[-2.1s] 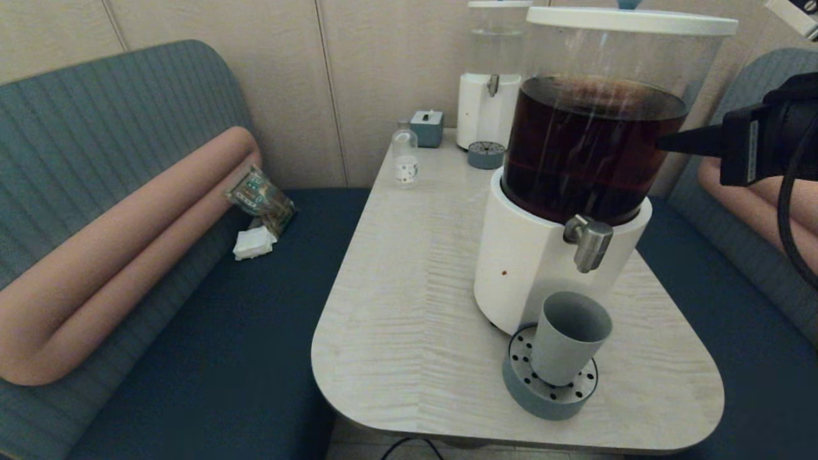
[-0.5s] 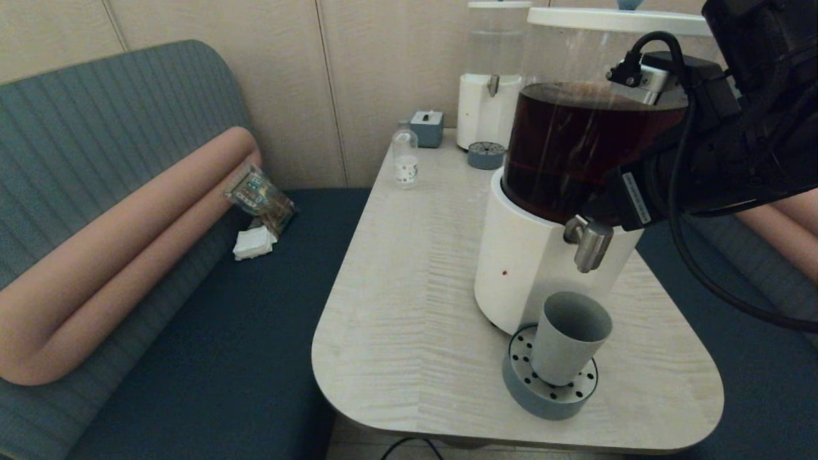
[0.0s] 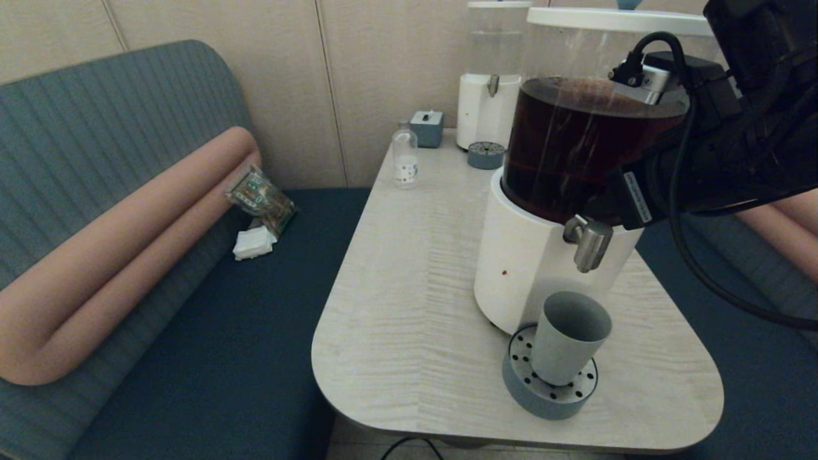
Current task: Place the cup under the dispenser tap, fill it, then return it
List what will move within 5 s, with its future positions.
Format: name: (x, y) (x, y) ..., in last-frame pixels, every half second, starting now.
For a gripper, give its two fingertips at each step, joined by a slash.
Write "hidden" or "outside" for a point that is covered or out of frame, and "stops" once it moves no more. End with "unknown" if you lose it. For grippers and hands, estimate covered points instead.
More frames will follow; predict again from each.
robot's right gripper: (585, 209)/(587, 209) (592, 211)/(593, 210) (584, 216)/(586, 216) (578, 219)/(579, 219) (573, 223)/(574, 223) (571, 225)/(573, 224) (584, 216)/(586, 216) (644, 203)/(646, 203) (801, 220)/(803, 219) outside outside

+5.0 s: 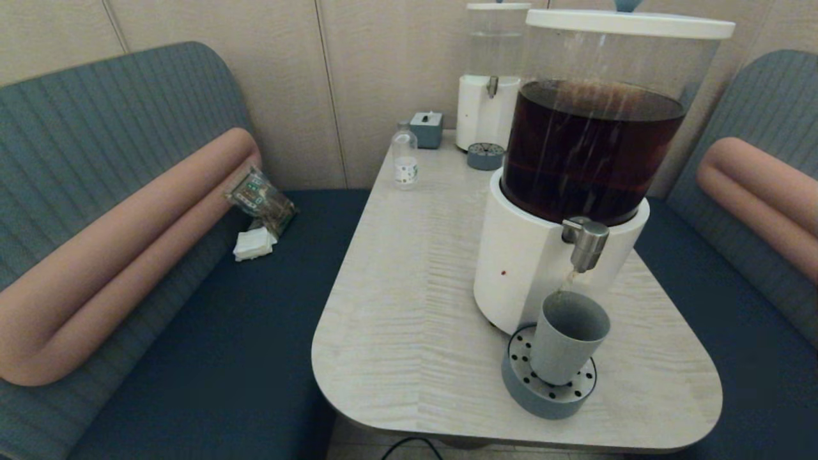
robot's left gripper: outside outside outside outside outside outside outside (202, 186)/(202, 186) (331, 212)/(332, 213) (377, 196)/(377, 197) (420, 226)/(420, 227)

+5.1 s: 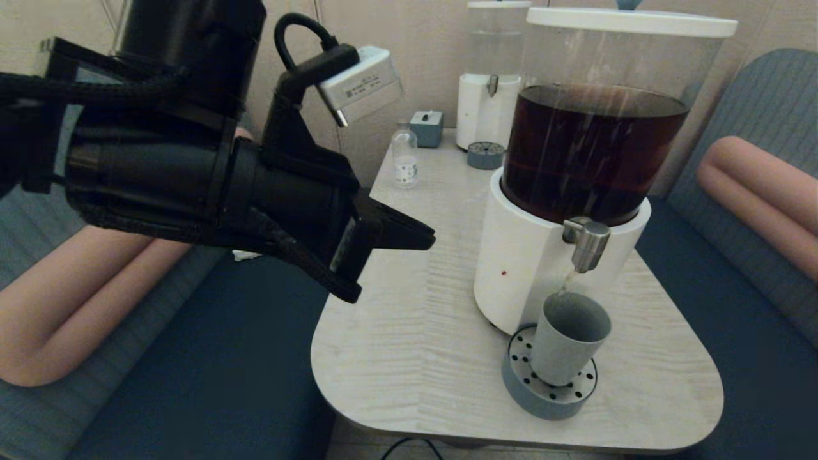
robot's left gripper: (427, 233)/(428, 235) (505, 243)/(506, 244) (541, 268)/(543, 269) (555, 244)/(556, 246) (562, 245)/(563, 246) (562, 241)/(563, 242) (556, 229)/(557, 230) (559, 221)/(560, 222) (562, 218)/(563, 219) (566, 210)/(567, 211) (567, 209)/(569, 210)

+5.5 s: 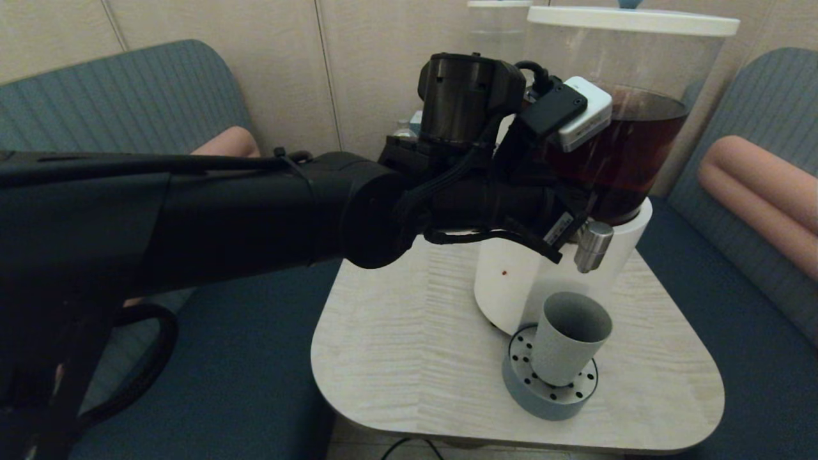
robot's left gripper: (576, 193)/(577, 194) (575, 197)/(576, 198) (573, 196)/(574, 197) (570, 191)/(571, 193) (552, 213)/(553, 214) (550, 210)/(551, 211) (554, 206)/(555, 207) (562, 201)/(563, 202) (563, 200)/(564, 201) (569, 199)/(570, 200) (576, 200)/(577, 201)

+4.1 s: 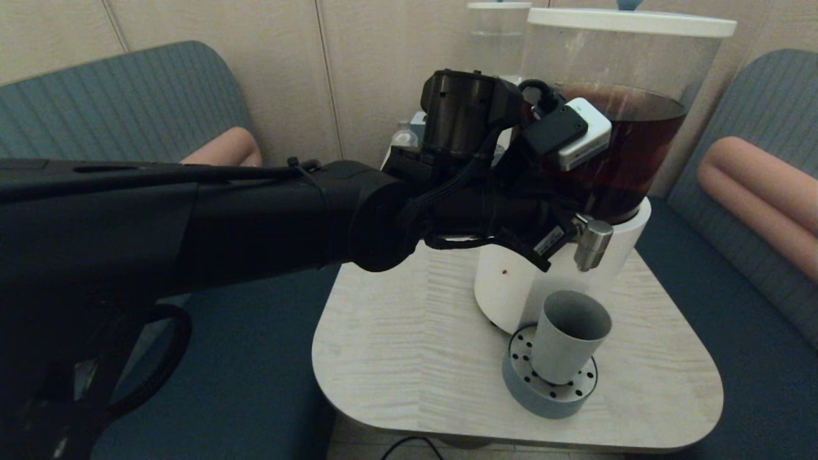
metal dispenser tap: (591, 243) (592, 243) (596, 244) (603, 244) stops
robot's left gripper: (565, 200)/(566, 201) (571, 199)/(572, 200) (578, 199)/(579, 200) (581, 198)/(582, 199) (581, 200)/(583, 201) (578, 203)/(579, 204) (566, 200)/(567, 202) (547, 204)/(548, 205) (528, 244)/(529, 246) (481, 273)/(483, 274) (424, 273)/(426, 274)

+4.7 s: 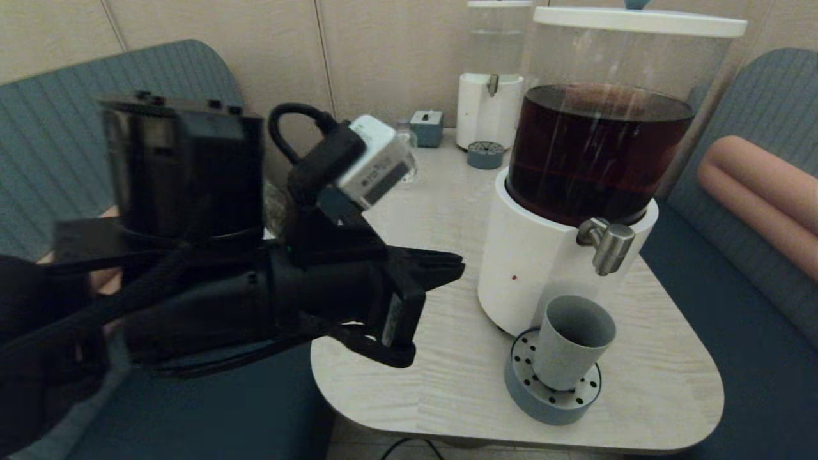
robot's left gripper: (453, 260)/(454, 261) (413, 276)/(415, 277) (450, 280)/(451, 280) (485, 303)/(486, 304) (490, 312)/(502, 324) (508, 318)/(547, 361) (515, 325)/(565, 379) (526, 321)/(580, 377) (547, 320)/(605, 379) (549, 316)/(607, 373) (547, 313)/(605, 367)

